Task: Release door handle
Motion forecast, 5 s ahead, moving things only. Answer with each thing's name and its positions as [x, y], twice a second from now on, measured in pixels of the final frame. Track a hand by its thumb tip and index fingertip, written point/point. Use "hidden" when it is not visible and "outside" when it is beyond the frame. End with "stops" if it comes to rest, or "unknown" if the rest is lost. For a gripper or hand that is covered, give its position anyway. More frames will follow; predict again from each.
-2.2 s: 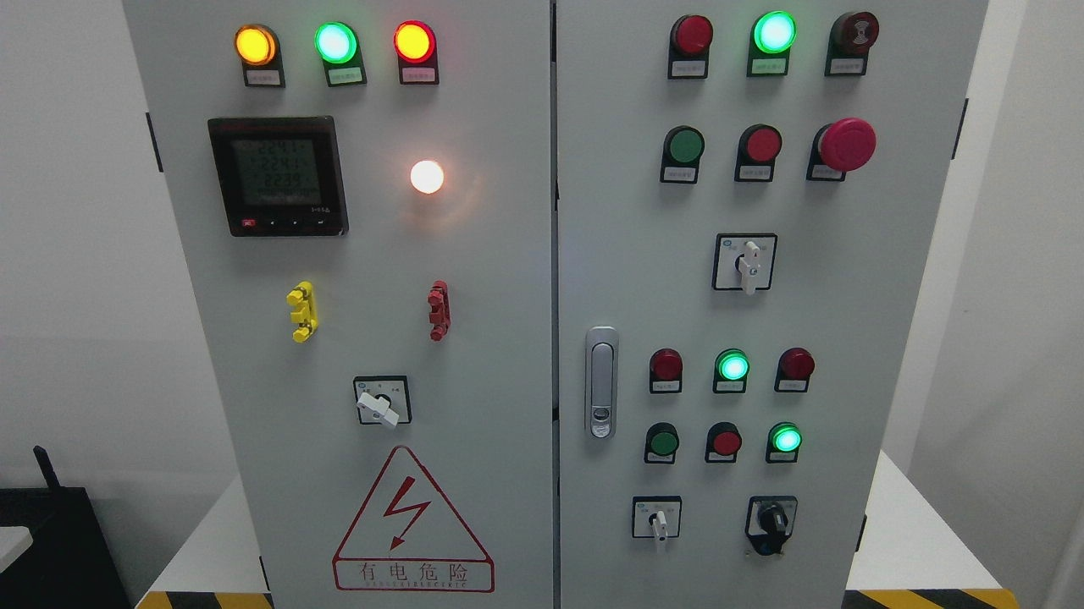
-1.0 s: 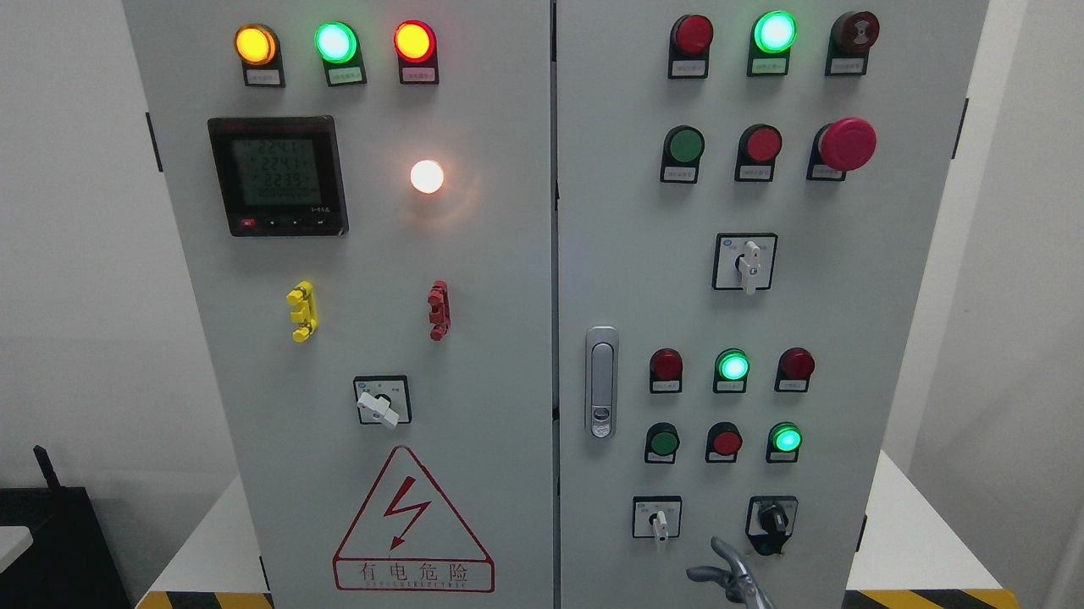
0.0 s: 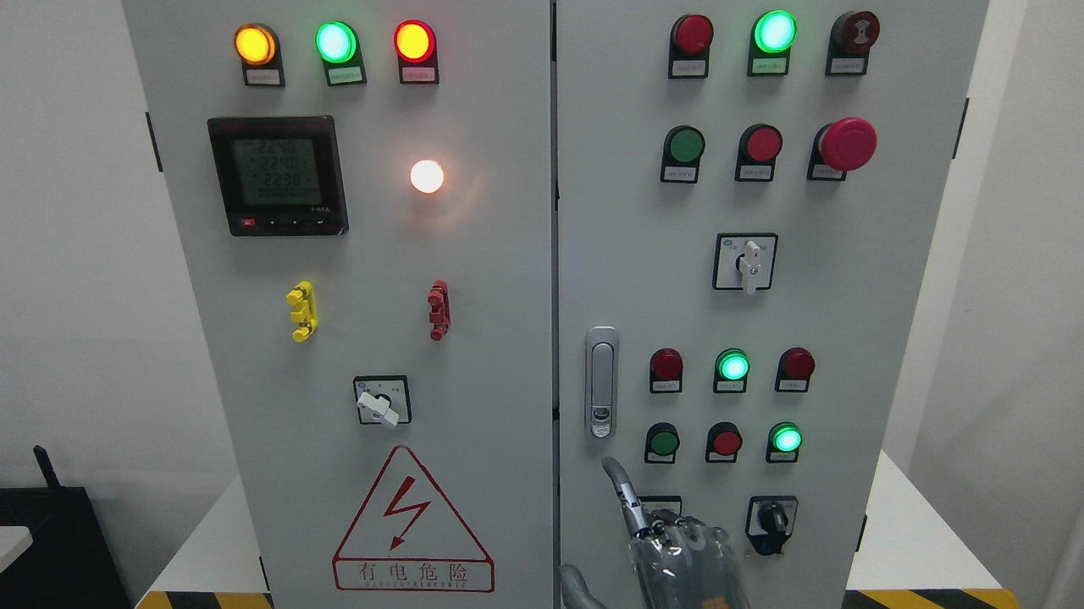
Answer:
robot hand: [567, 567]/[606, 460] [564, 552]/[603, 448] [561, 537]/[600, 437] [560, 526]/[599, 428] [563, 523]/[601, 426] [564, 525]/[600, 427] [564, 529]/[600, 428] [567, 528]/[602, 429] [569, 527]/[605, 429] stops

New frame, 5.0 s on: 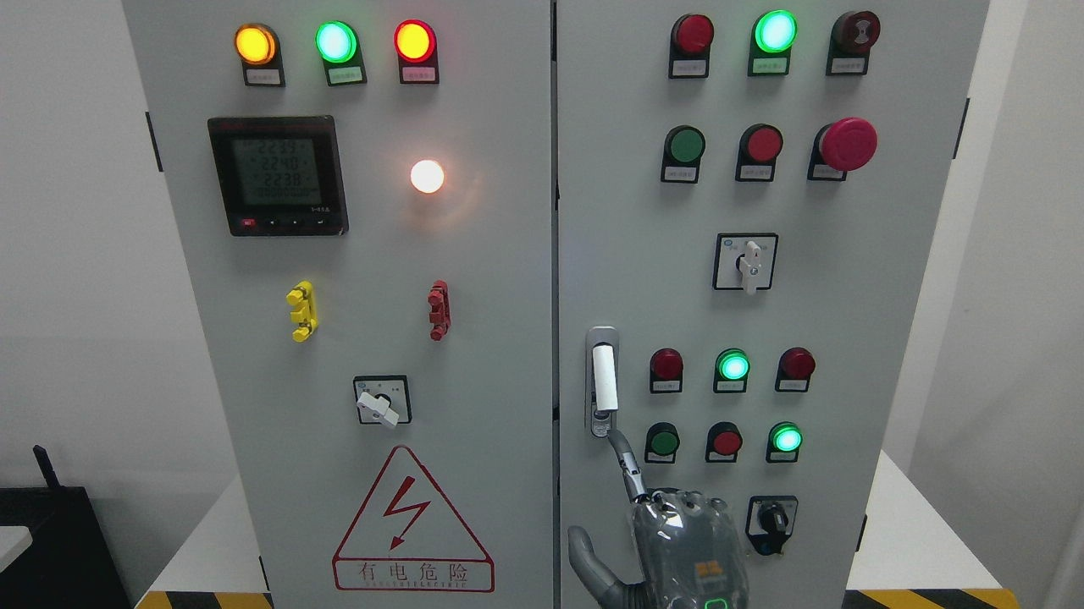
robot hand: [576, 528]/[610, 428] [591, 508]/[622, 463] [592, 468]/[634, 465] [591, 447]/[649, 465] [589, 436]/[646, 458] [586, 425]/[643, 451] [584, 415]/[640, 444] [584, 409]/[639, 440] stops

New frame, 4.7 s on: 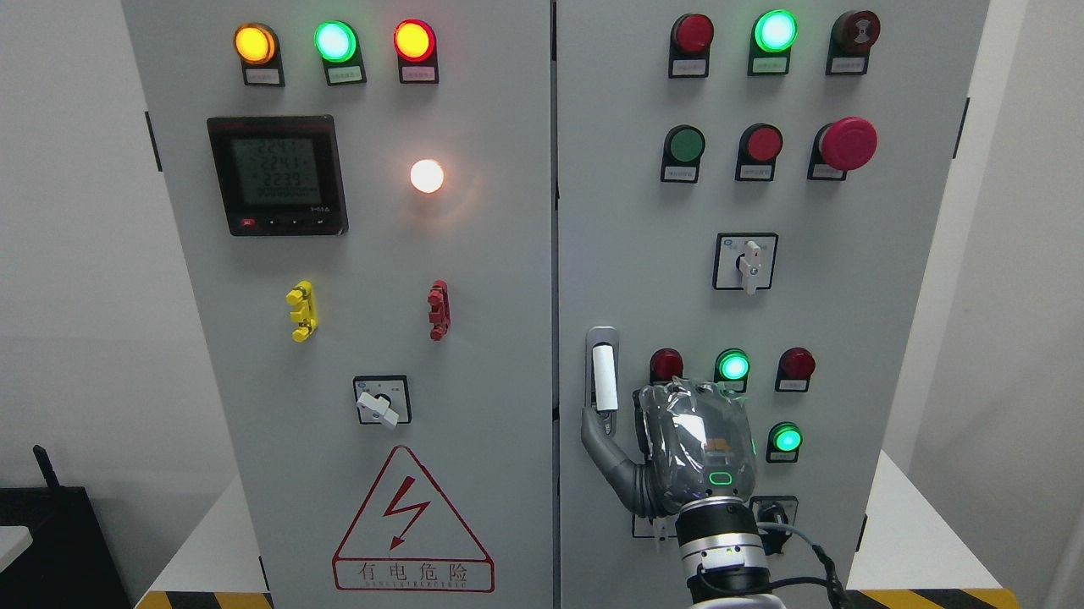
robot hand: [588, 404]/[642, 436] [589, 404]/[644, 436] [590, 404]/[644, 436] [591, 404]/[646, 436] [593, 403]/[648, 436] [597, 401]/[653, 435] [602, 400]/[658, 433] [609, 400]/[664, 433] [615, 401]/[669, 433] [618, 399]/[674, 431] [626, 396]/[681, 428]

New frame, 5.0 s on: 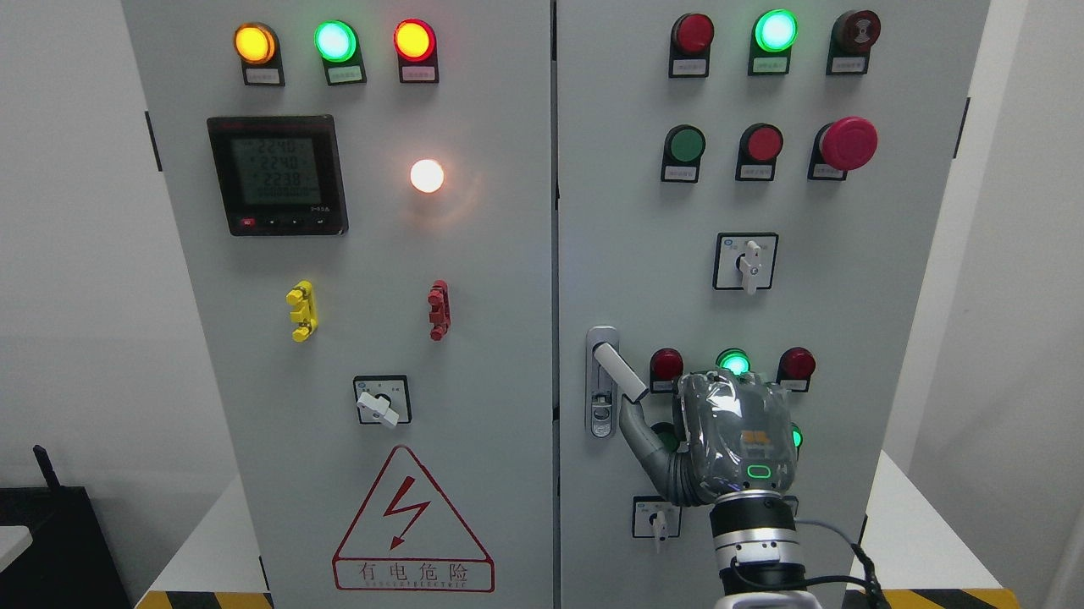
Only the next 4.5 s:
robot hand: [627, 396]/[681, 428] [631, 392]/[685, 424] [635, 389]/[689, 421] [639, 384]/[691, 415] [640, 379]/[693, 409] [641, 384]/[694, 416] [644, 402]/[694, 430] [653, 471]/[693, 477] [669, 514]/[699, 482] [686, 514]/[708, 443]

